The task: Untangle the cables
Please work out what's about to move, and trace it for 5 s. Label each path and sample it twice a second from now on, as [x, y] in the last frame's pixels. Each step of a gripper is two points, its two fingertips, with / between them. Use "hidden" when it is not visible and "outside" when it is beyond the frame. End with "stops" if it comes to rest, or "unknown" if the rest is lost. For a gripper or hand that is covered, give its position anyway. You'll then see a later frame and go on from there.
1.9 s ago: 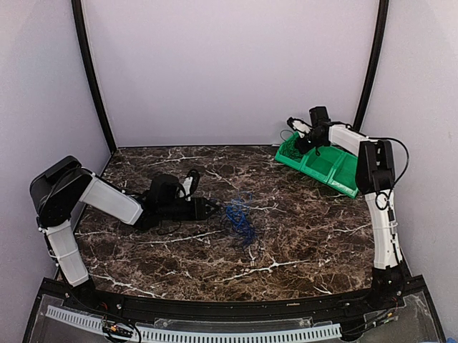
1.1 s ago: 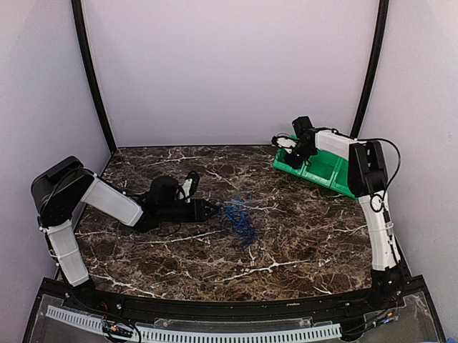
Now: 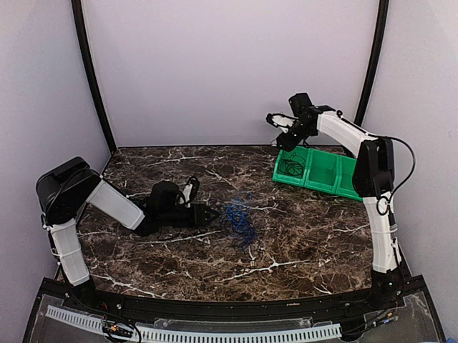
robot's right gripper: [278, 148]/[285, 141] [269, 156]/[273, 153] [275, 148]/[276, 148] [290, 153]/[290, 153] [291, 167]/[292, 166] [295, 155]/[302, 149] [288, 162]/[295, 154] [286, 159]/[293, 153] [296, 164]/[296, 164] [296, 170]/[299, 168] [304, 151]/[311, 145]

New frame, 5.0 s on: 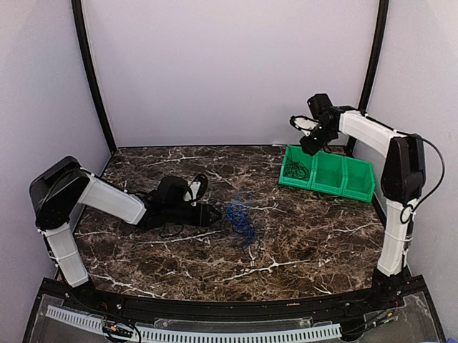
thin black cable: [228, 218] [228, 218] [228, 218] [227, 218] [225, 217] [223, 217] [223, 217] [223, 217] [223, 217] [221, 215] [211, 202]
light blue cable: [237, 209] [237, 209] [236, 209] [235, 210] [232, 212] [229, 214] [229, 214] [229, 214] [229, 214] [228, 214] [224, 212]
robot's left gripper: [211, 215]/[221, 216] [211, 212]/[221, 213] [209, 211]/[218, 211] [211, 215]/[215, 215] [206, 214]/[206, 214] [200, 212]/[205, 213] [197, 219]/[204, 220] [189, 204]/[196, 205] [191, 221]/[201, 224] [204, 218]/[204, 218] [197, 186]/[197, 186]
robot's right gripper: [304, 152]/[311, 146] [273, 187]/[277, 179] [250, 205]/[251, 195] [241, 210]/[243, 200] [237, 216]/[238, 206] [232, 223]/[233, 213] [233, 223]/[233, 213] [230, 220]/[231, 210] [229, 217]/[230, 207] [227, 219]/[228, 207] [215, 213]/[216, 198]

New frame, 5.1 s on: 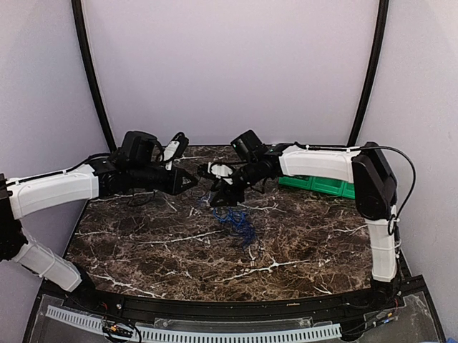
thin black cable: [208, 197] [186, 155] [167, 116] [170, 130] [179, 150] [190, 151] [232, 131] [263, 129] [288, 134] [292, 160] [294, 163]
robot's left gripper: [197, 182]/[197, 182] [186, 141]/[186, 141] [145, 75]/[146, 75] [174, 145]/[174, 145] [183, 152]/[183, 152] [185, 158]/[186, 158] [184, 185]/[185, 185] [189, 187]/[198, 189] [189, 186]/[198, 188] [189, 186]/[198, 188] [191, 189]/[200, 191]
robot's right gripper: [211, 206]/[212, 191] [213, 205]/[213, 205] [217, 214]/[218, 214] [218, 186]/[219, 173] [207, 181]/[207, 165] [197, 170]/[197, 170] [245, 119]/[245, 118] [280, 114]/[280, 114] [297, 118]/[297, 118] [293, 157]/[293, 157] [295, 163]/[296, 162]

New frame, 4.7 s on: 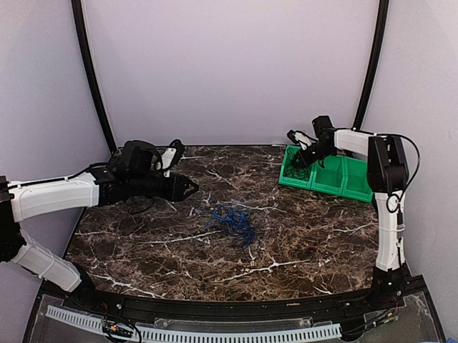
light blue cable: [221, 215] [221, 215] [221, 215] [221, 215] [221, 215] [221, 212] [221, 197] [221, 192] [221, 180] [221, 177] [230, 164]
robot's left gripper: [189, 186]/[198, 188] [192, 188]/[201, 190] [192, 192]/[202, 194] [194, 207]/[203, 208] [194, 206]/[204, 207] [205, 199]/[206, 199] [209, 178]/[209, 178] [211, 181]/[211, 181] [210, 171]/[215, 171] [213, 170]/[215, 170] [201, 175]/[202, 175]
robot's right gripper: [293, 163]/[294, 163] [296, 166]/[298, 165] [300, 149]/[307, 145] [269, 168]/[273, 160] [248, 189]/[250, 180] [230, 194]/[233, 187] [218, 190]/[220, 184] [218, 184]/[218, 184] [218, 160]/[218, 160] [216, 163]/[216, 163] [228, 141]/[228, 140]

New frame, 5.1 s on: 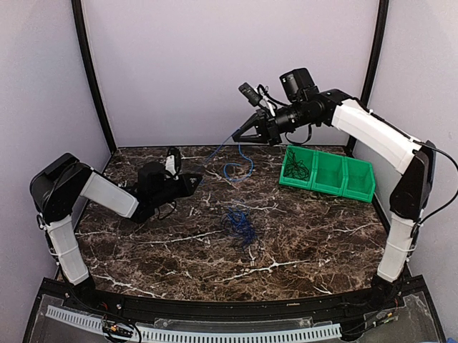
light blue cable: [233, 159] [260, 146] [288, 132] [312, 132] [323, 137] [328, 129] [333, 128] [337, 139] [332, 159] [328, 178] [329, 178]
robot's left gripper: [199, 177]/[200, 177] [189, 187]/[193, 186] [192, 176]/[198, 174] [191, 146]/[198, 144] [188, 152]/[195, 152] [188, 152]/[195, 151] [188, 152]/[196, 152] [188, 152]/[196, 152] [189, 154]/[197, 154] [191, 157]/[198, 156] [192, 159]/[199, 158]
robot's right gripper: [235, 138]/[235, 137] [273, 99]/[273, 99] [296, 101]/[296, 100] [316, 113]/[316, 112] [331, 126]/[331, 125] [334, 107]/[334, 107] [338, 104]/[338, 104] [341, 123]/[341, 123] [329, 159]/[329, 159] [330, 171]/[331, 171] [334, 162]/[342, 159]

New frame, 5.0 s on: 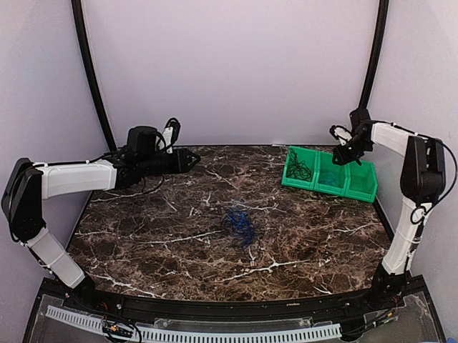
light blue cable: [239, 219] [239, 219] [239, 219] [237, 214] [233, 205] [233, 189] [232, 179] [237, 155] [249, 125] [271, 103] [281, 116]
dark blue cable bundle: [243, 229] [243, 229] [243, 229] [243, 229] [243, 229] [240, 225] [239, 223] [237, 218] [236, 210] [241, 199] [240, 198]
robot's left gripper: [192, 159]/[199, 158] [207, 181]/[213, 180] [215, 194]/[222, 193] [210, 193]/[217, 192] [210, 192]/[220, 190] [218, 167]/[230, 166] [221, 168]/[230, 166] [226, 167]/[230, 166] [225, 172]/[227, 172] [221, 185]/[223, 185] [212, 192]/[222, 190]
robot's right gripper: [334, 162]/[342, 159] [287, 149]/[293, 143] [244, 202]/[248, 194] [236, 206]/[240, 199] [236, 191]/[236, 191] [235, 158]/[235, 157] [233, 157]/[233, 156] [233, 151]/[233, 151] [263, 91]/[263, 90] [292, 55]/[292, 54] [298, 77]/[298, 76]

